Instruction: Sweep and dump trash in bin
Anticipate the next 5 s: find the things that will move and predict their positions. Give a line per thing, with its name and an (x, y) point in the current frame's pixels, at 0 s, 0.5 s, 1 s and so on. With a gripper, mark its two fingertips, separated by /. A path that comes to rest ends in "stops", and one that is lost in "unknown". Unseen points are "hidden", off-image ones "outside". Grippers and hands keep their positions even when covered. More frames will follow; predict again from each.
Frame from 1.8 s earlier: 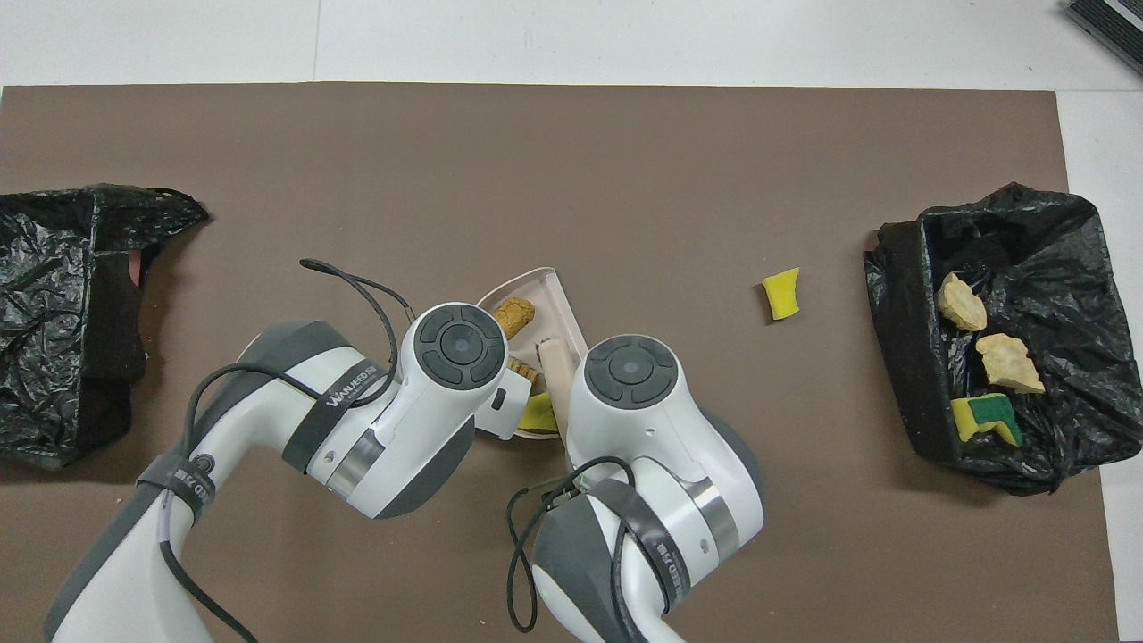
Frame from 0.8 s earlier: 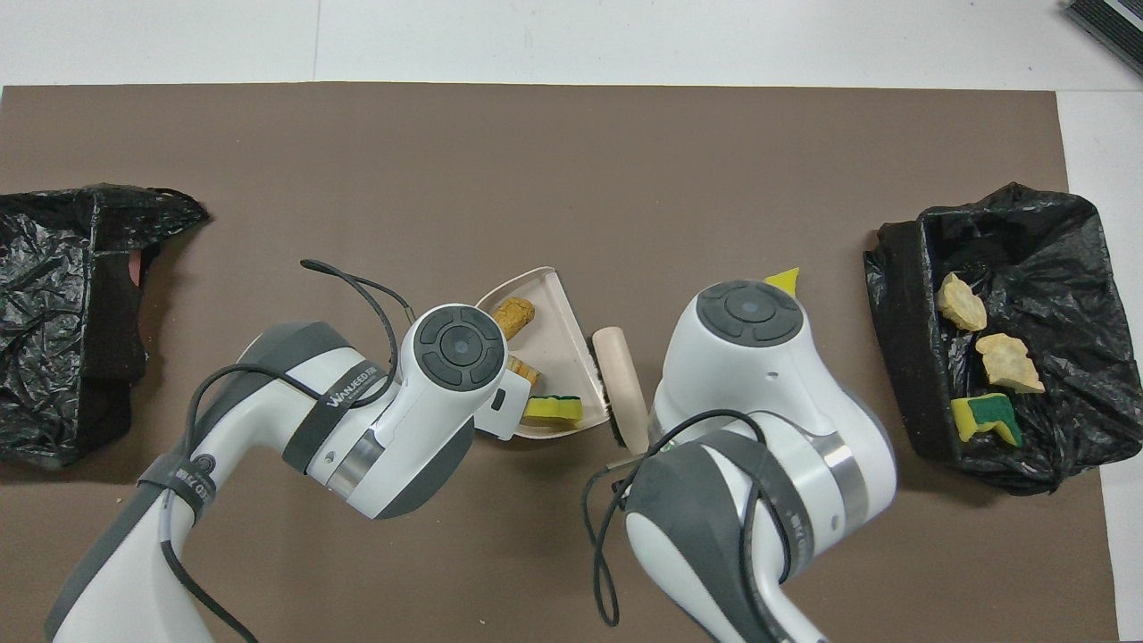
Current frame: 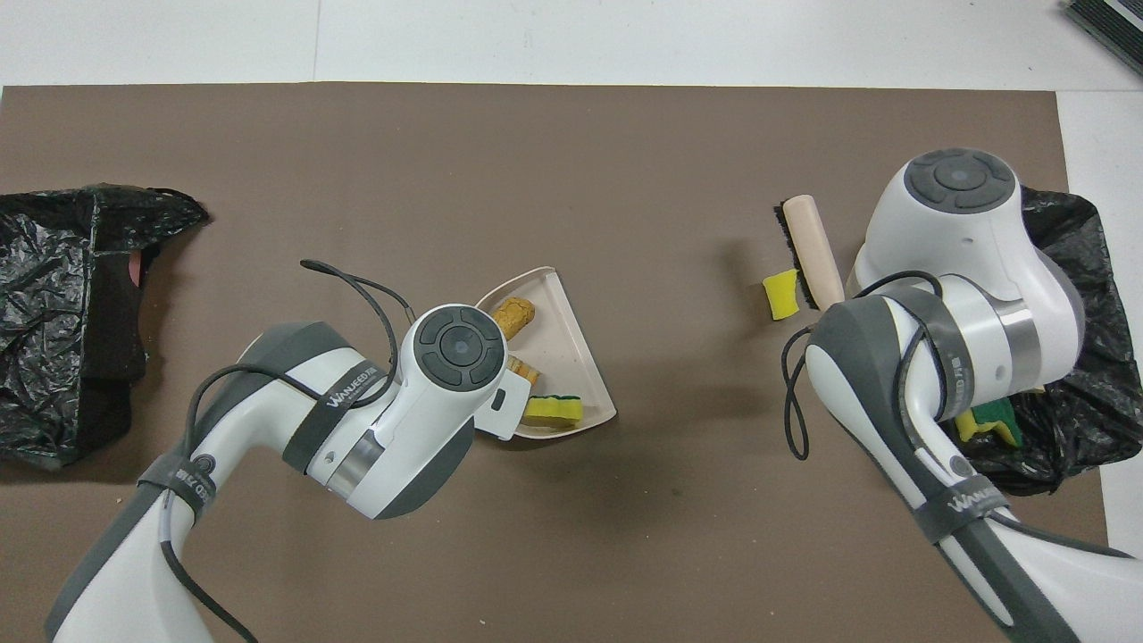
beige dustpan: (518, 357) (518, 357) (518, 357) (518, 357) (518, 357) (511, 353) (485, 335) (388, 297) (284, 273) (90, 296) (20, 314)
beige hand brush: (836, 304) (868, 300) (796, 334) (698, 366) (622, 392) (609, 411) (612, 434) (568, 497) (551, 535) stops
yellow sponge wedge: (780, 293) (780, 293) (747, 307) (662, 331) (598, 353) (565, 358) (526, 344) (433, 308) (335, 286) (139, 313) (62, 332)
yellow and green sponge piece: (552, 409) (552, 409) (552, 409) (552, 409) (552, 409) (546, 407) (521, 390) (422, 358) (315, 338) (98, 362) (24, 379)
brown nugget: (509, 320) (509, 320) (509, 320) (509, 320) (509, 320) (506, 316) (480, 299) (391, 258) (301, 228) (120, 241) (44, 256)
striped croissant piece: (513, 370) (513, 370) (513, 370) (513, 370) (513, 370) (509, 366) (483, 351) (385, 313) (285, 284) (89, 295) (14, 309)
robot's left gripper: (429, 410)/(421, 389) (429, 410)/(421, 390) (429, 411)/(420, 390) (428, 412)/(420, 391) (427, 412)/(418, 392) (422, 405)/(414, 385) (379, 385)/(370, 366) (290, 348)/(283, 327) (160, 303)/(158, 279) outside outside
robot's right gripper: (870, 359)/(850, 365) (885, 354)/(867, 359) (811, 385)/(794, 390) (692, 424)/(674, 427) (612, 457)/(593, 458) (628, 488)/(608, 488) (611, 506)/(591, 506) (557, 583)/(536, 586) (569, 603)/(549, 605) (569, 605)/(543, 606) (579, 574)/(523, 575)

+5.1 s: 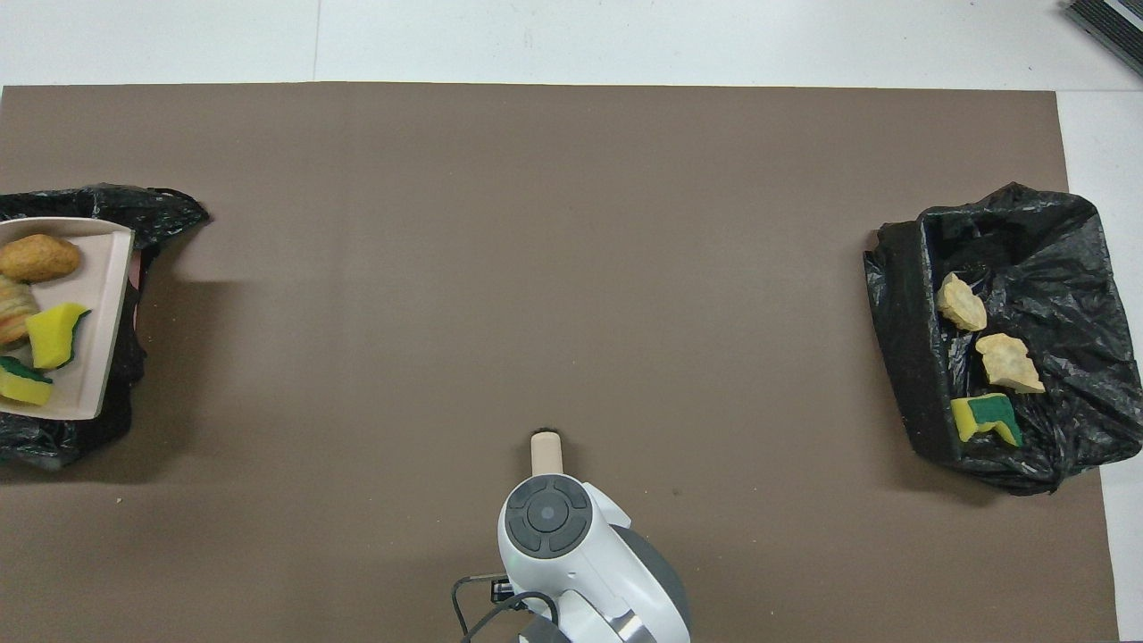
beige dustpan: (14, 316) (0, 318) (0, 295) hidden (0, 277) (32, 268) (138, 271) (294, 300) (439, 321) (510, 318) (534, 310)
yellow sponge wedge: (55, 334) (10, 334) (1, 311) (5, 314) (2, 314) hidden hidden hidden (2, 314) stops
yellow and green sponge piece: (18, 380) hidden hidden (0, 352) (0, 350) (0, 350) (0, 350) hidden hidden (0, 350) (0, 350)
brown nugget: (37, 257) (0, 262) (13, 241) (63, 227) (71, 225) hidden hidden hidden (71, 225) stops
striped croissant piece: (7, 311) hidden hidden (34, 246) (34, 246) hidden hidden hidden (34, 246) stops
robot's left gripper: outside outside outside outside outside outside outside (226, 394)/(202, 380) (404, 405)/(380, 398) (482, 393)/(460, 387) (538, 373)/(516, 373)
robot's right gripper: (582, 563)/(523, 562) (724, 434)/(649, 416) (902, 353)/(813, 331) (982, 331)/(879, 310) (1029, 312)/(923, 296) (1028, 311)/(922, 296) (1050, 310)/(945, 291) stops

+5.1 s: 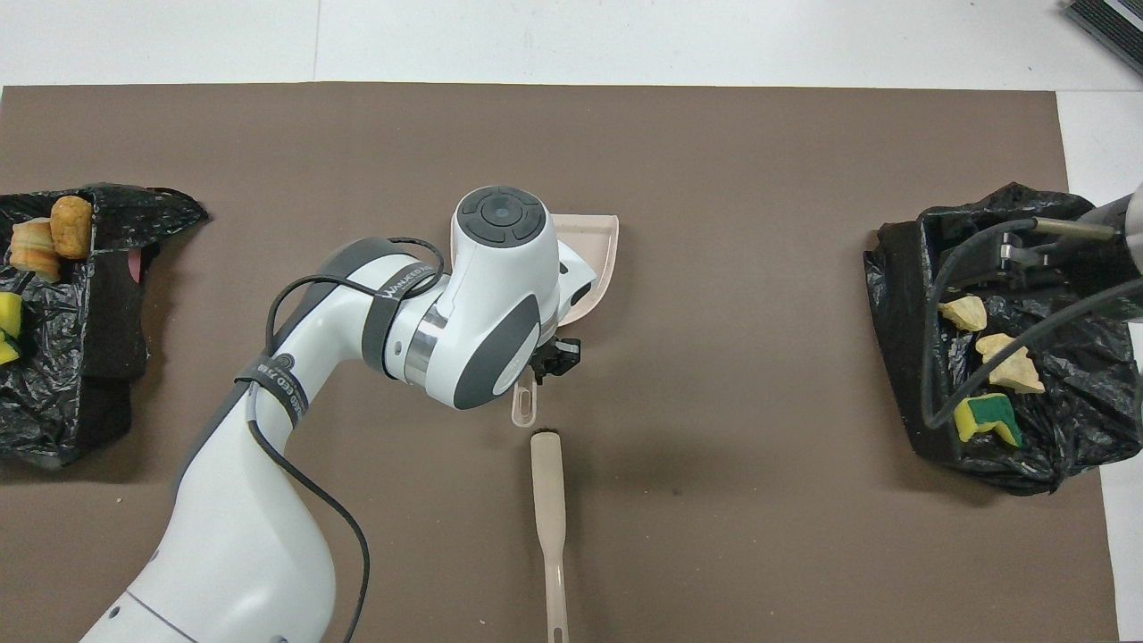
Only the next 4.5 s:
robot's left gripper: (546, 370)/(524, 370) (562, 348)/(499, 349) (494, 298)/(422, 306) (379, 254)/(302, 252) (239, 240)/(159, 235) (139, 250)/(56, 243) (99, 273)/(8, 270) (109, 296)/(12, 295) (92, 315)/outside (95, 316)/outside

